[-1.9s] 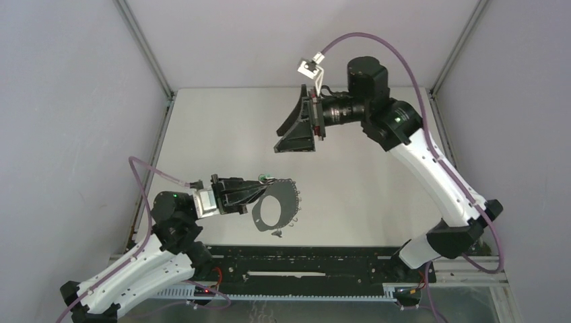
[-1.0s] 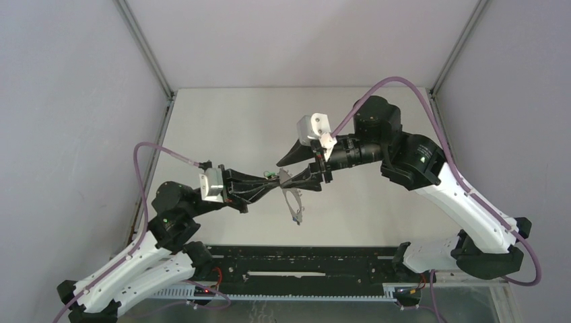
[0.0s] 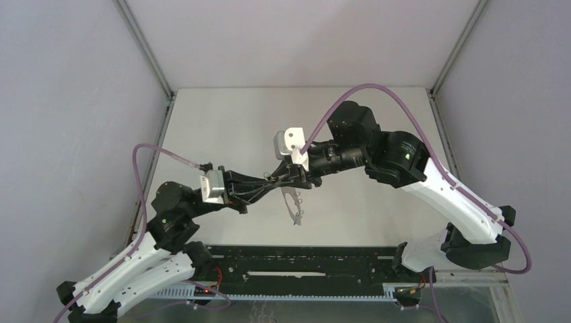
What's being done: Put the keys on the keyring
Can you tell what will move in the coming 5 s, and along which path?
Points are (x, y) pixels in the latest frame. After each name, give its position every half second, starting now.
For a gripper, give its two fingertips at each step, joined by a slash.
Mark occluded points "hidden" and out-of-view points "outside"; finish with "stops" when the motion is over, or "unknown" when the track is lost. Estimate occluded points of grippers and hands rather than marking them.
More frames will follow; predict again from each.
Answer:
metal keyring plate with small rings: (291, 196) (291, 196) (292, 197) (285, 202) (292, 209) (287, 215) (280, 221) (277, 226) (275, 228) (281, 218) (280, 213)
green-headed key: (269, 177) hidden hidden (280, 181) (283, 188) hidden hidden hidden hidden hidden hidden
blue-headed key: (297, 221) (297, 220) (300, 221) (283, 225) (294, 228) (289, 235) (284, 242) (283, 244) (276, 248) (285, 236) (282, 234)
robot's left gripper: (281, 182)/(281, 182) (283, 181)/(283, 181) (284, 182)/(284, 182) (278, 176)/(281, 188) (270, 175)/(275, 197) (272, 195)/(269, 216) (273, 191)/(271, 210) (275, 202)/(272, 216) (272, 207)/(271, 211) (272, 201)/(272, 201) (274, 200)/(274, 200)
robot's right gripper: (274, 185)/(272, 176) (275, 180)/(275, 179) (278, 180)/(278, 180) (287, 177)/(287, 177) (286, 187)/(286, 187) (279, 201)/(279, 201) (276, 206)/(276, 206) (273, 210)/(273, 210) (272, 208)/(272, 208) (276, 198)/(276, 198) (279, 191)/(279, 191)

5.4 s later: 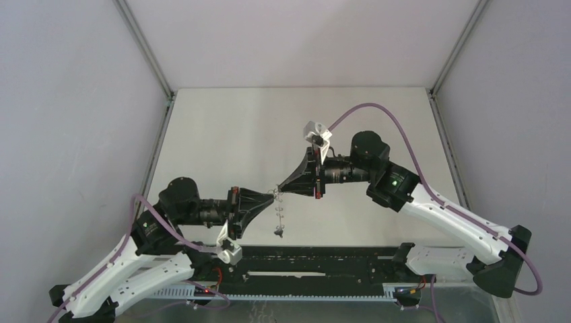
metal keyring plate with small rings: (279, 210) (282, 209) (286, 209) (284, 212) (283, 212) (285, 210) (282, 211) (282, 211) (283, 211) (282, 211) (288, 198)
blue-headed key: (279, 232) (283, 225) (287, 224) (286, 233) (283, 231) (286, 229) (282, 230) (284, 230) (287, 229) (283, 230) (289, 216)
robot's left gripper: (275, 199)/(275, 200) (274, 192)/(274, 204) (275, 179)/(276, 188) (282, 189)/(283, 196) (282, 192)/(282, 192) (282, 192)/(282, 192) (280, 194)/(280, 194) (280, 193)/(280, 193) (279, 191)/(279, 191) (280, 191)/(280, 191) (278, 183)/(278, 195)
robot's right gripper: (279, 187)/(279, 187) (283, 181)/(283, 181) (284, 183)/(284, 183) (283, 190)/(283, 190) (283, 190)/(283, 190) (288, 188)/(288, 171) (285, 197)/(284, 187) (281, 193)/(281, 187) (281, 191)/(281, 191) (282, 190)/(282, 189) (286, 182)/(286, 182)

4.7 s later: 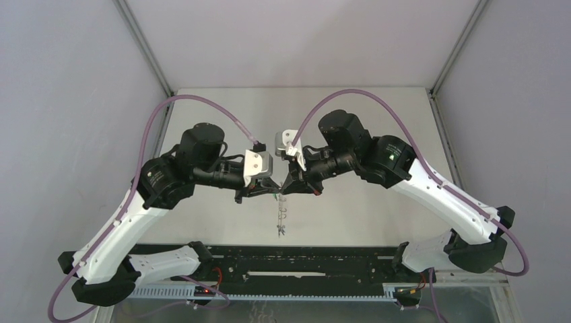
metal keyring plate with small rings: (281, 211) (292, 192) (274, 203) (286, 198) (276, 196) (276, 199) (272, 204) (274, 206) (272, 204) (272, 207) (277, 214)
green-headed key: (277, 195) (281, 180) (273, 184) (273, 182) (271, 180) (268, 184) (266, 189) (265, 191) (264, 195) (266, 199) (268, 204)
blue-headed key: (281, 230) (293, 209) (270, 225) (293, 215) (279, 220) (278, 215) (274, 227) (278, 228) (274, 222) (272, 228) (278, 235)
robot's left gripper: (280, 191)/(280, 191) (274, 180)/(274, 193) (271, 169)/(272, 186) (274, 182)/(274, 182) (269, 174)/(268, 194) (267, 169)/(268, 186) (274, 176)/(274, 188) (268, 177)/(268, 185) (269, 182)/(269, 187) (270, 188)/(270, 188) (274, 195)/(274, 195)
robot's right gripper: (282, 190)/(282, 190) (289, 177)/(289, 177) (281, 180)/(281, 180) (279, 175)/(279, 175) (279, 174)/(279, 174) (276, 177)/(276, 177) (271, 183)/(271, 183) (271, 184)/(271, 184) (271, 184)/(271, 184) (271, 188)/(271, 178) (277, 184)/(275, 173)

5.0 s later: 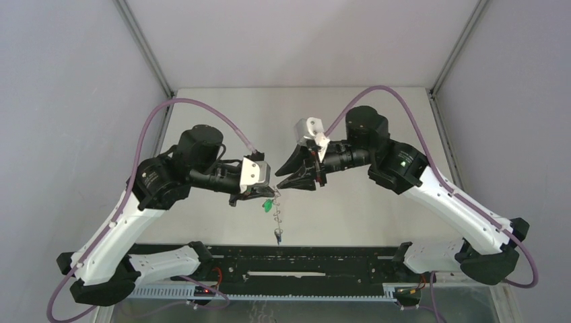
metal keyring plate with small rings: (277, 214) (279, 211) (277, 214) (278, 212) (278, 207) (279, 201) (284, 193) (291, 185) (278, 179) (280, 174) (281, 159)
green-headed key: (268, 204) (267, 205) (269, 203) (274, 190) (272, 186) (271, 182) (274, 180) (278, 178) hidden hidden hidden
blue-headed key: (278, 236) (282, 228) (280, 231) (278, 232) (283, 222) (287, 213) (285, 208) (280, 204) (277, 204) hidden hidden
robot's left gripper: (274, 195)/(274, 195) (274, 196)/(274, 196) (274, 196)/(274, 196) (271, 183)/(270, 203) (271, 171)/(273, 189) (275, 182)/(275, 184) (273, 180)/(273, 183) (266, 170)/(271, 204) (276, 182)/(281, 212) (272, 178)/(272, 178) (266, 157)/(266, 157)
robot's right gripper: (277, 186)/(275, 175) (278, 197)/(276, 186) (275, 194)/(275, 193) (283, 184)/(283, 184) (278, 179)/(278, 179) (274, 176)/(274, 176) (273, 177)/(273, 177) (284, 165)/(284, 165) (275, 159)/(275, 159) (277, 161)/(277, 160) (302, 154)/(325, 142)

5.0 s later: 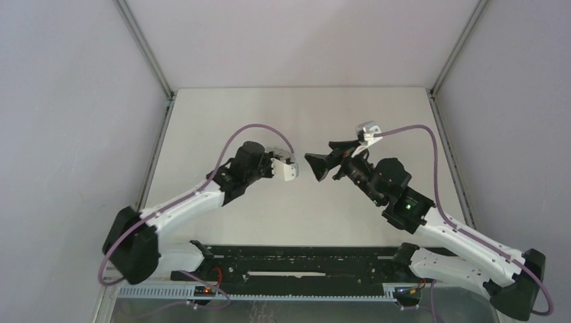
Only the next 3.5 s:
robot's left gripper: (265, 154)/(265, 154) (280, 149)/(280, 150) (283, 165)/(287, 187) (214, 135)/(238, 148) (188, 158)/(213, 160) (193, 166)/(217, 166) (189, 156)/(214, 154) (189, 156)/(214, 154)
robot's right gripper: (307, 154)/(329, 143) (334, 154)/(357, 153) (342, 150)/(364, 151) (369, 146)/(395, 153) (392, 159)/(416, 168) (380, 167)/(405, 171) (385, 152)/(409, 156) (383, 153)/(407, 157)

